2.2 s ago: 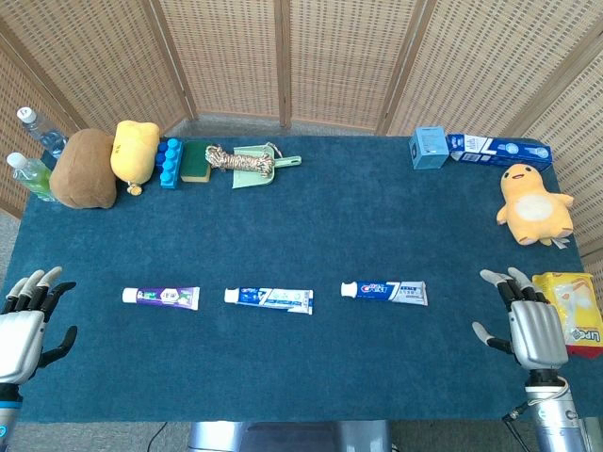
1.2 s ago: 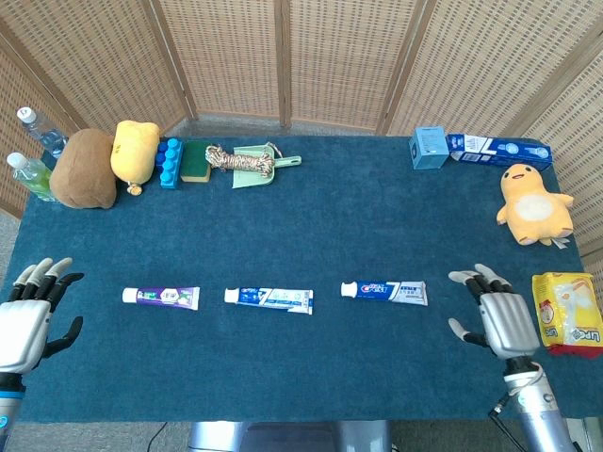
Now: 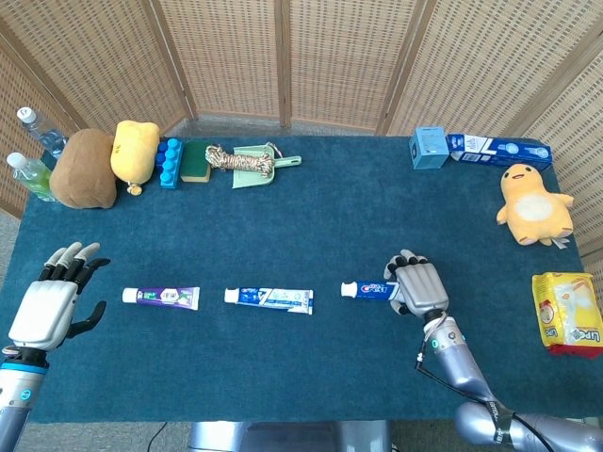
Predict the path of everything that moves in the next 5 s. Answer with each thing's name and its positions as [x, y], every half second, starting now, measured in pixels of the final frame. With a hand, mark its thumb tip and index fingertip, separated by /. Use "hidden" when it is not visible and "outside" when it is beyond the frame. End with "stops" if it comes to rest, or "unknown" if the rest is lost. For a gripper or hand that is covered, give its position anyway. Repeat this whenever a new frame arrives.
blue Crest toothpaste tube: [385, 292] [385, 292] [381, 291] [375, 291] [373, 300] [369, 317] [339, 325] [321, 328] [316, 331] stops
left robot hand: [103, 302]/[108, 261] [97, 303]/[103, 261] [91, 305]/[96, 262] [91, 306]/[96, 263] [119, 305]/[127, 264] [173, 300]/[187, 265] [225, 310]/[244, 276] [250, 324]/[270, 291] [258, 325]/[277, 294] [262, 325]/[280, 299] [264, 324]/[281, 303]
right robot hand: [393, 302]/[386, 276] [393, 302]/[388, 278] [386, 301]/[383, 277] [378, 300]/[377, 278] [375, 308]/[376, 287] [371, 326]/[372, 302] [344, 334]/[344, 311] [324, 335]/[323, 313] [319, 339]/[317, 316] stops

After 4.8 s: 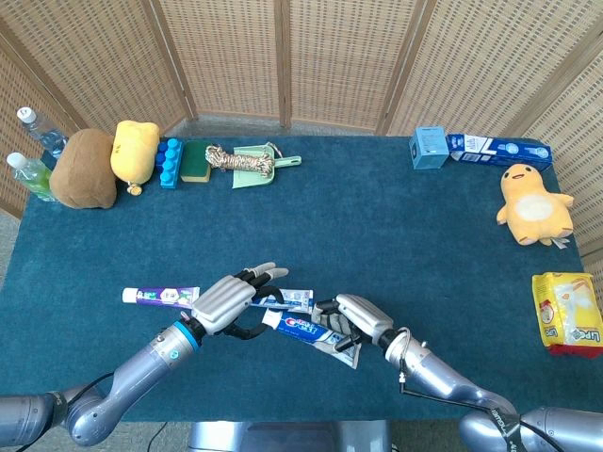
blue Crest toothpaste tube: [313, 335] [316, 332] [317, 328] [315, 323] [316, 319] [316, 315] [317, 309] stops
left robot hand: [265, 326]/[282, 301] [264, 320]/[279, 304] [261, 318]/[278, 303] [259, 316]/[278, 299] [260, 313]/[277, 298] [260, 311]/[275, 296] [259, 309]/[277, 290] [257, 304]/[274, 287] [259, 302]/[278, 281] [262, 303]/[278, 285] [264, 301]/[276, 286]
right robot hand: [316, 344]/[314, 320] [319, 341]/[317, 319] [319, 337]/[319, 314] [318, 331]/[319, 309] [318, 327]/[319, 305] [320, 321]/[321, 301] [322, 316]/[323, 297] [322, 311]/[324, 293] [320, 311]/[322, 292] [319, 312]/[322, 294] [321, 315]/[323, 297]

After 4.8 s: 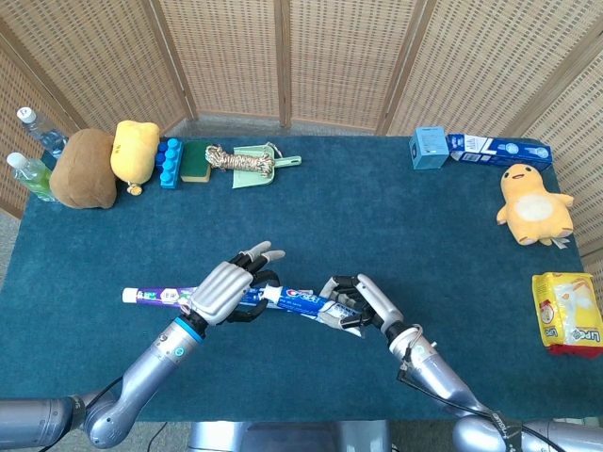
blue Crest toothpaste tube: [316, 308] [318, 307] [320, 306] [321, 307] [340, 294] [386, 272] [425, 266] [421, 272] stops
left robot hand: [265, 300]/[277, 286] [263, 301]/[275, 286] [260, 299]/[268, 290] [258, 297]/[266, 289] [224, 288]/[239, 261] [138, 286]/[148, 250] [80, 293]/[84, 257] [81, 297]/[84, 259] [73, 306]/[78, 269] [61, 321]/[67, 287] [58, 328]/[65, 295]
right robot hand: [319, 315]/[322, 297] [322, 315]/[325, 298] [324, 313]/[328, 298] [325, 314]/[329, 298] [342, 302]/[347, 285] [388, 279]/[394, 264] [426, 273]/[432, 259] [415, 277]/[426, 240] [417, 284]/[428, 233] [441, 300]/[446, 248] [454, 310]/[460, 260]

